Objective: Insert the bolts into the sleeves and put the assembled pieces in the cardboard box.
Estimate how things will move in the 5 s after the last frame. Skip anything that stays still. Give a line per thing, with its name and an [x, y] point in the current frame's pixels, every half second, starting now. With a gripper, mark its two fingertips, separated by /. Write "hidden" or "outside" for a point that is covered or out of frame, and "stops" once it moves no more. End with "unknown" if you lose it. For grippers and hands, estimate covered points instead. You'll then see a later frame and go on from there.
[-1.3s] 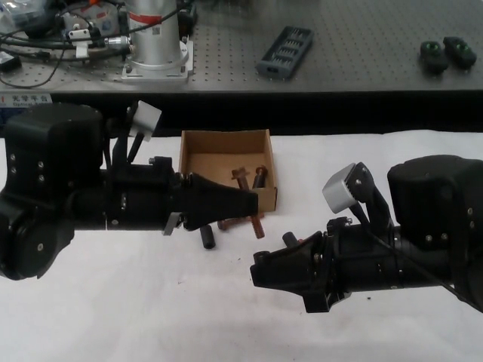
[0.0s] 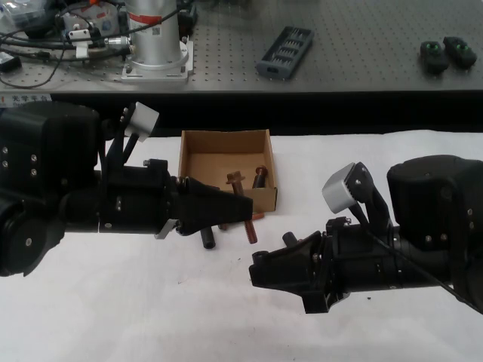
rusty flanged bolt: [244, 207] [244, 211] [244, 215] [244, 219] [242, 224] [241, 229] [239, 226] [234, 193] [228, 160] [225, 137] [229, 165]
black cylindrical sleeve: [262, 266] [257, 267] [253, 269] [248, 270] [247, 269] [246, 267] [244, 256] [236, 207] [227, 158] [223, 125] [228, 159]
robot's left gripper: [244, 213]/[246, 213] [243, 213]/[246, 213] [243, 220]/[246, 219] [244, 221]/[247, 221] [241, 233]/[244, 232] [240, 236]/[242, 237] [240, 237]/[242, 238] [217, 202]/[239, 212] [81, 167]/[118, 178] [61, 190]/[91, 198] [51, 177]/[82, 186]
robot's right gripper: [257, 272]/[261, 268] [243, 278]/[246, 273] [241, 274]/[245, 270] [243, 276]/[247, 272] [243, 276]/[247, 272] [242, 276]/[246, 271] [240, 271]/[244, 266] [241, 269]/[245, 264] [239, 160]/[244, 159] [222, 125]/[228, 125] [213, 147]/[239, 152]

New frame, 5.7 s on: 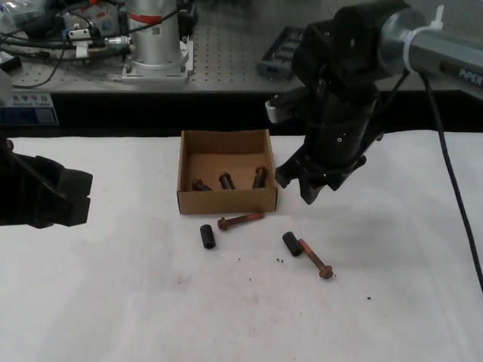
rusty flanged bolt: [315, 259] [313, 261] [307, 266] [300, 270] [294, 275] [287, 279] [281, 283] [275, 288] [268, 292] [262, 297] [263, 299]
robot's left gripper: [50, 176]/[81, 185] [50, 176]/[81, 185] [50, 176]/[81, 185] [50, 176]/[81, 185] [50, 176]/[81, 185] [50, 176]/[81, 185] [50, 176]/[81, 185] [50, 176]/[81, 185] [49, 176]/[81, 185] [34, 157]/[67, 167] [33, 156]/[67, 166]
robot's right gripper: [307, 199]/[328, 189] [307, 226]/[328, 217] [317, 266]/[339, 257] [304, 274]/[325, 264] [312, 273]/[320, 269] [306, 289]/[314, 285] [243, 331]/[250, 325] [242, 311]/[249, 304] [214, 263]/[243, 249] [229, 294]/[259, 283] [252, 314]/[280, 303]

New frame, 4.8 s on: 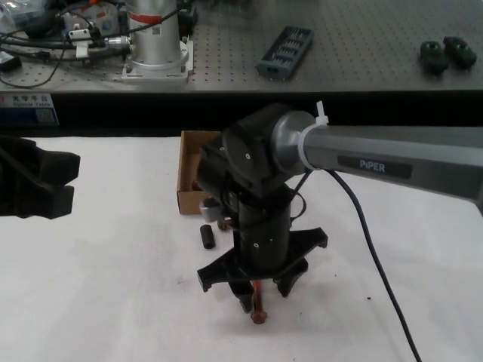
rusty flanged bolt: [258, 299] [269, 299] [246, 328] [210, 330] [206, 343] stops
robot's left gripper: [33, 156]/[67, 166] [33, 157]/[67, 167] [33, 157]/[67, 167] [33, 157]/[67, 167] [33, 156]/[67, 167] [122, 223]/[140, 247] [178, 292]/[189, 325] [179, 311]/[182, 345] [200, 326]/[202, 359] [208, 323]/[210, 356] [206, 339]/outside
robot's right gripper: [247, 307]/[277, 296] [263, 318]/[269, 317] [254, 333]/[257, 329] [221, 341]/[221, 336] [211, 337]/[216, 304] [251, 245]/[266, 226] [283, 171]/[300, 171] [288, 180]/[303, 179] [288, 187]/[302, 186] [289, 198]/[303, 197] [289, 198]/[303, 196]

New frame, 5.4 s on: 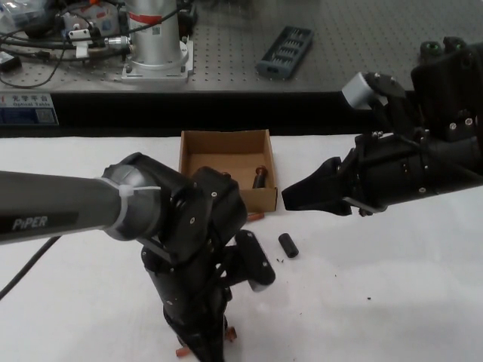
rusty flanged bolt: [207, 343] [189, 186] [152, 151] [115, 115] [111, 107] [110, 105] [146, 95] [184, 119] [219, 151] [254, 183] [260, 183]
black cylindrical sleeve: [288, 245] [288, 245] [288, 245] [288, 245] [288, 245] [291, 246] [284, 201] [278, 206] [272, 227] [266, 247] [260, 234]
robot's left gripper: [211, 347]/[212, 354] [209, 250]/[215, 252] [96, 132]/[102, 130] [105, 109]/[110, 106] [111, 111]/[116, 108] [109, 106]/[114, 103] [134, 96]/[138, 93] [224, 142]/[226, 140] [261, 197]/[263, 196] [255, 186]/[258, 187] [252, 179]/[255, 180]
robot's right gripper: [289, 197]/[303, 196] [318, 214]/[336, 211] [296, 217]/[319, 214] [285, 236]/[306, 231] [277, 256]/[298, 250] [294, 256]/[301, 254] [282, 204]/[289, 202] [274, 268]/[279, 264] [264, 254]/[268, 250] [261, 254]/[264, 252] [256, 245]/[258, 242]

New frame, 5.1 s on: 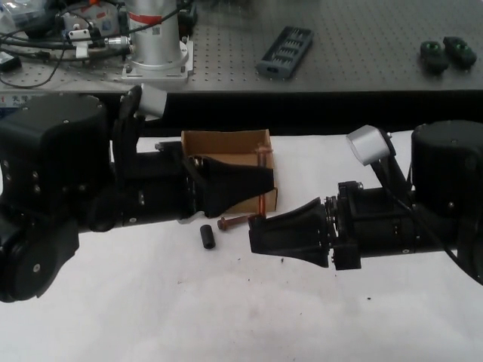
rusty flanged bolt: [262, 183] [260, 159] [259, 151] [262, 165] [257, 167] [255, 166] [257, 171] [257, 170] [257, 172] stops
black cylindrical sleeve: [259, 232] [259, 230] [260, 229] [260, 228] [260, 228] [260, 227] [259, 225] [259, 221] [258, 216] [257, 215] [257, 208]
robot's left gripper: [260, 183]/[263, 183] [264, 159]/[268, 159] [258, 153]/[262, 152] [266, 162]/[269, 161] [262, 171]/[266, 170] [255, 168]/[258, 167] [258, 173]/[262, 172] [258, 174]/[262, 173] [260, 177]/[263, 177] stops
robot's right gripper: [254, 238]/[256, 235] [255, 238]/[256, 235] [256, 235]/[258, 232] [256, 234]/[258, 232] [256, 234]/[258, 231] [256, 234]/[259, 231] [256, 231]/[258, 229] [255, 224]/[257, 221] [253, 220]/[255, 217] [252, 218]/[254, 215] [252, 200]/[254, 198]

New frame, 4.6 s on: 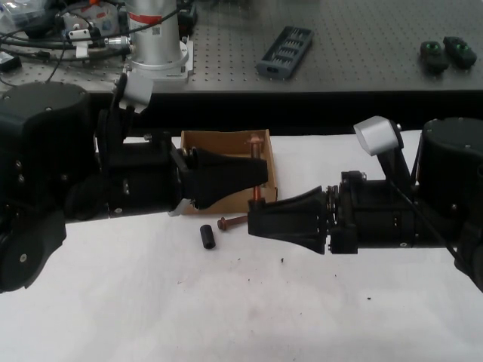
rusty flanged bolt: [257, 173] [256, 175] [262, 191] [258, 155] [240, 135] [222, 152] [212, 169] [202, 186] [202, 186] [202, 186] hidden
black cylindrical sleeve: [257, 215] [257, 206] [262, 195] [257, 146] [239, 127] [221, 145] [209, 164] [198, 184] [198, 184] [198, 184] hidden
robot's left gripper: [260, 181]/[263, 181] [258, 180]/[261, 180] [241, 169]/[263, 178] [167, 122]/[191, 126] [86, 159]/[107, 159] [68, 149]/[91, 149] [69, 149]/[90, 148] [64, 143]/[87, 149] [29, 207]/[58, 217] [0, 211]/[32, 223] [0, 217]/[32, 229]
robot's right gripper: [253, 213]/[255, 211] [252, 200]/[254, 198] [252, 198]/[254, 196] [272, 155]/[275, 154] [231, 121]/[236, 123] [221, 142]/[228, 145] [225, 168]/[247, 171] [232, 188]/[243, 171] [234, 190]/[237, 168] [234, 209]/[236, 187] [235, 232]/[236, 212]

